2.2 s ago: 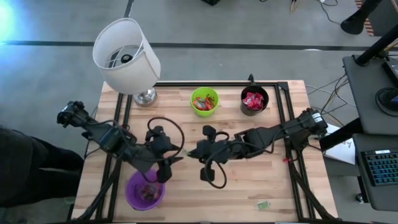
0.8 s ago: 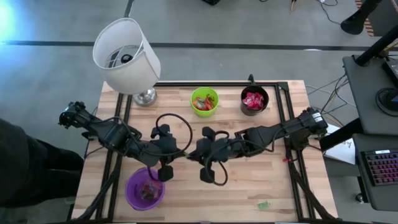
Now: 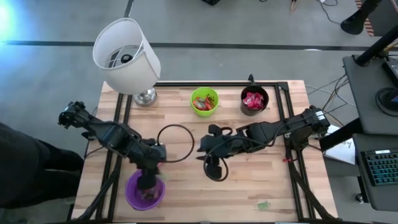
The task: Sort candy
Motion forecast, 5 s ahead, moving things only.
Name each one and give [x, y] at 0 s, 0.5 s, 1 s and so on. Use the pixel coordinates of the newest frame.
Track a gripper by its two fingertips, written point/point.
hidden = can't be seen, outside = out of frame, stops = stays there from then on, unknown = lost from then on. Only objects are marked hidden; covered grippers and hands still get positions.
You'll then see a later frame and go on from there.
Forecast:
pale green wrapped candy: [160, 177] [149, 184] hidden hidden hidden hidden hidden hidden hidden [147, 189] [147, 189]
pale green wrapped candy: [263, 205] [263, 205] hidden hidden hidden hidden hidden hidden hidden hidden [206, 170]
robot's left gripper: [160, 173]/[160, 173] [145, 178]/[145, 178] [145, 182]/[144, 187] [157, 171]/[157, 177] [161, 167]/[161, 173] [160, 167]/[161, 173] [161, 168]/[161, 174] [161, 168]/[162, 174] [162, 168]/[162, 174] [171, 166]/[172, 172] [187, 164]/[187, 172]
robot's right gripper: [197, 157]/[197, 151] [199, 157]/[199, 152] [210, 165]/[211, 160] [243, 182]/[244, 177] [257, 192]/[259, 188] [266, 205]/[266, 199] [267, 208]/[266, 202] [266, 206]/[265, 200] [266, 205]/[266, 205] [243, 199]/[243, 199] [211, 175]/[211, 175]

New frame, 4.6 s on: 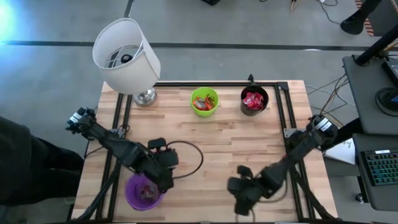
pale green wrapped candy: hidden [206, 170] [197, 164] [197, 162] [198, 162] [196, 162] hidden hidden hidden [150, 193] [150, 192]
robot's left gripper: [173, 162]/[174, 168] [190, 164]/[190, 172] [197, 161]/[197, 169] [199, 160]/[198, 167] [199, 161]/[199, 162] [195, 162]/[195, 162] [163, 180]/[163, 180] [147, 191]/[147, 191] [147, 188]/[146, 192] [159, 162]/[163, 166] [154, 148]/[160, 148]
robot's right gripper: [233, 194]/[233, 194] [209, 174]/[209, 174] [200, 167]/[200, 166] [199, 163]/[199, 163] [199, 164]/[199, 164] [200, 166]/[200, 161] [208, 166]/[208, 159] [208, 166]/[208, 159] [208, 166]/[208, 159] [210, 160]/[211, 154] [219, 157]/[218, 150]

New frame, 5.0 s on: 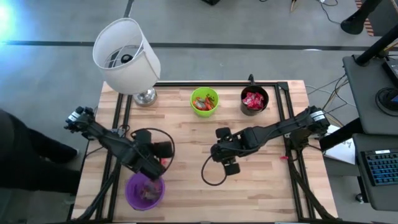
robot's left gripper: [154, 148]/[160, 148] [158, 144]/[163, 142] [154, 152]/[159, 151] [155, 154]/[160, 152] [158, 155]/[162, 153] [156, 158]/[162, 155] [158, 159]/[163, 156] [158, 160]/[163, 157] [161, 158]/[162, 157] [177, 151]/[178, 151] [187, 132]/[188, 132]
robot's right gripper: [219, 157]/[218, 150] [225, 157]/[223, 151] [234, 160]/[232, 154] [235, 160]/[234, 155] [234, 161]/[233, 155] [236, 160]/[235, 155] [237, 161]/[236, 155] [238, 164]/[237, 158] [238, 164]/[236, 158] [242, 162]/[241, 156] [243, 160]/[243, 154]

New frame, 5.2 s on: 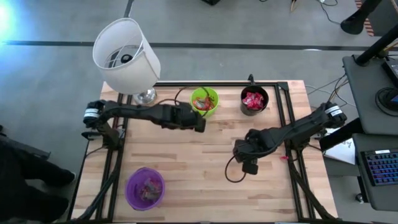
robot's left gripper: [191, 122]/[191, 123] [198, 103]/[198, 103] [205, 95]/[205, 95] [204, 94]/[208, 96] [190, 99]/[194, 102] [190, 120]/[192, 126] [152, 103]/[155, 109] [140, 106]/[144, 109] [141, 109]/[145, 111] [165, 129]/[167, 132] [157, 157]/[153, 163]
robot's right gripper: [246, 158]/[247, 152] [249, 160]/[251, 154] [253, 163]/[256, 159] [255, 164]/[258, 159] [251, 158]/[254, 154] [249, 150]/[252, 145] [255, 139]/[256, 132] [258, 139]/[258, 132] [258, 139]/[258, 133] stops

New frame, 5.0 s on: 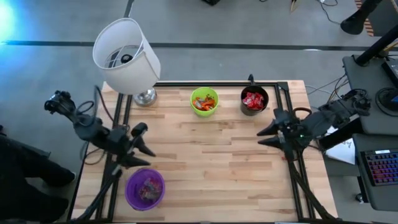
robot's left gripper: [157, 157]/[153, 163] [135, 152]/[130, 159] [136, 151]/[131, 158] [136, 152]/[132, 158] [135, 158]/[130, 164] [137, 160]/[132, 165] [136, 159]/[131, 164] [136, 159]/[132, 165] [125, 162]/[120, 167] [113, 163]/[107, 167] [123, 171]/[118, 175]
robot's right gripper: [257, 142]/[257, 135] [288, 163]/[280, 156] [316, 169]/[306, 164] [308, 162]/[299, 157] [294, 160]/[286, 155] [277, 164]/[271, 159] [267, 167]/[263, 161] [261, 165]/[258, 159] stops

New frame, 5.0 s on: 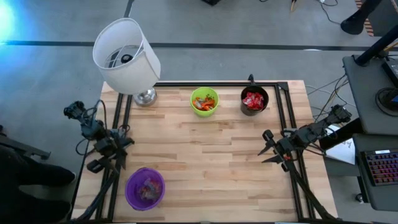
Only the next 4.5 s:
robot's left gripper: [123, 171]/[118, 175] [129, 174]/[124, 178] [142, 169]/[138, 173] stops

